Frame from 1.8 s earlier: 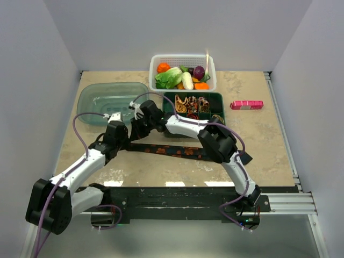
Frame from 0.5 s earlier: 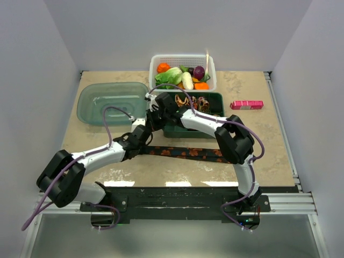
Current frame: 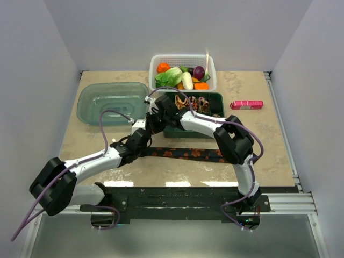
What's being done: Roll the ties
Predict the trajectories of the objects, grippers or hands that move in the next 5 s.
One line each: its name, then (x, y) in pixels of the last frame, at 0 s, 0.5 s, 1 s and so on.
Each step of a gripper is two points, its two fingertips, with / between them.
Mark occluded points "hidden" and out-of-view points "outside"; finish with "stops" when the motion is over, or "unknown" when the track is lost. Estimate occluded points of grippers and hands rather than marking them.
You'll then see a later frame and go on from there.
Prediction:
robot's left gripper: (141, 148)/(145, 149) (142, 148)/(149, 148) (141, 148)/(151, 148) (139, 145)/(150, 144) (130, 143)/(140, 139) (128, 150)/(137, 145) (131, 152)/(139, 148) stops
robot's right gripper: (145, 134)/(145, 134) (144, 138)/(144, 138) (144, 139)/(144, 139) (144, 141)/(144, 141) (142, 143)/(142, 143) (145, 146)/(145, 146) (148, 149)/(148, 149) (146, 146)/(146, 146) (142, 141)/(142, 141) (146, 146)/(146, 146) (148, 149)/(148, 149)

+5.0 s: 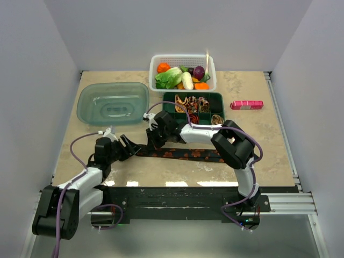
dark tie with orange flowers: (198, 155) (198, 156) (198, 156) (197, 156) (196, 154) (194, 153) (193, 152) (192, 152) (190, 153) (188, 153) (186, 154)
robot's left gripper: (133, 151)/(140, 146) (137, 152)/(141, 149) (139, 151)/(141, 150) (138, 152)/(141, 150) (139, 152)/(142, 150) (141, 148)/(142, 148) (140, 146)/(142, 146) (139, 147)/(141, 146) (140, 145)/(142, 144) (135, 140)/(137, 140) (130, 144)/(132, 144)
robot's right gripper: (148, 149)/(148, 149) (147, 152)/(147, 152) (149, 151)/(149, 151) (154, 159)/(154, 159) (154, 155)/(154, 155) (154, 154)/(154, 154) (150, 148)/(150, 148) (148, 148)/(148, 148) (145, 147)/(145, 147) (144, 144)/(144, 144) (153, 133)/(153, 133)

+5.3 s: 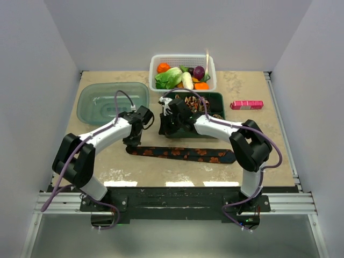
robot's left gripper: (129, 144)/(131, 145) (135, 150)/(137, 151) (139, 145)/(149, 147) (140, 141)/(151, 140) (121, 139)/(134, 133) (127, 150)/(136, 143) (129, 151)/(137, 144) (136, 152)/(141, 148) (139, 149)/(141, 148) (137, 146)/(139, 145) (133, 143)/(135, 142)
robot's right gripper: (160, 133)/(160, 133) (163, 131)/(163, 131) (164, 132)/(164, 132) (163, 133)/(163, 133) (143, 142)/(143, 142) (144, 147)/(144, 147) (148, 151)/(148, 151) (148, 151)/(148, 151) (148, 151)/(148, 151) (145, 149)/(145, 149) (141, 147)/(141, 147)

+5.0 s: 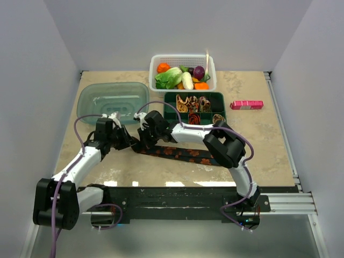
robot's left gripper: (133, 143)/(136, 142) (134, 142)/(137, 141) (131, 143)/(134, 142) (131, 145)/(134, 145) (138, 147)/(141, 147) (146, 149)/(149, 149) (147, 148)/(160, 148) (132, 142)/(146, 138) (133, 152)/(143, 146) (136, 153)/(145, 148) (140, 152)/(147, 147)
robot's right gripper: (141, 147)/(141, 147) (139, 147)/(139, 147) (141, 139)/(141, 139) (157, 134)/(157, 134) (159, 135)/(159, 135) (160, 135)/(160, 135) (160, 135)/(160, 135) (157, 138)/(157, 138) (150, 146)/(150, 146) (152, 150)/(152, 150) (153, 152)/(153, 152)

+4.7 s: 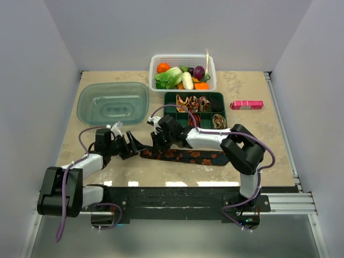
dark tie with orange flowers: (184, 156) (184, 156) (183, 155) (178, 153) (173, 151) (170, 151) (169, 151) stops
robot's left gripper: (138, 152)/(146, 147) (143, 152)/(150, 149) (147, 153)/(148, 152) (143, 149)/(145, 148) (134, 144)/(137, 143) (131, 143)/(134, 142) (131, 144)/(134, 144) (133, 143)/(136, 143) (132, 143)/(135, 143) (130, 145)/(133, 146) (135, 148)/(138, 149)
robot's right gripper: (153, 152)/(153, 152) (153, 152)/(153, 152) (153, 152)/(153, 152) (153, 150)/(153, 150) (152, 148)/(152, 148) (148, 145)/(148, 145) (142, 148)/(142, 148) (139, 151)/(139, 151) (148, 140)/(148, 140) (159, 138)/(159, 138) (160, 137)/(160, 137)

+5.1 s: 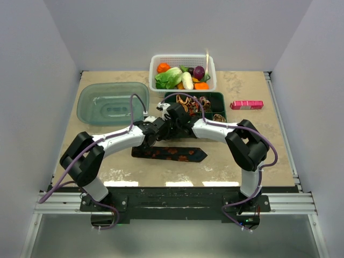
dark tie with orange flowers: (168, 154) (170, 154) (170, 154) (170, 154) (170, 154) (170, 154) (170, 154) (169, 154) (166, 153) (161, 151) (157, 152)
robot's left gripper: (138, 148)/(142, 148) (143, 148)/(153, 149) (139, 140)/(152, 140) (129, 144)/(142, 139) (133, 152)/(142, 145) (135, 152)/(143, 146) (141, 151)/(147, 147) (143, 151)/(145, 149) (137, 144)/(140, 143) (132, 144)/(136, 143) (130, 144)/(135, 143)
robot's right gripper: (160, 138)/(160, 138) (160, 138)/(160, 138) (159, 139)/(159, 139) (148, 143)/(148, 143) (147, 147)/(147, 147) (150, 151)/(150, 151) (150, 152)/(150, 152) (150, 152)/(150, 152) (153, 152)/(153, 152) (153, 150)/(153, 150) (149, 150)/(149, 150)

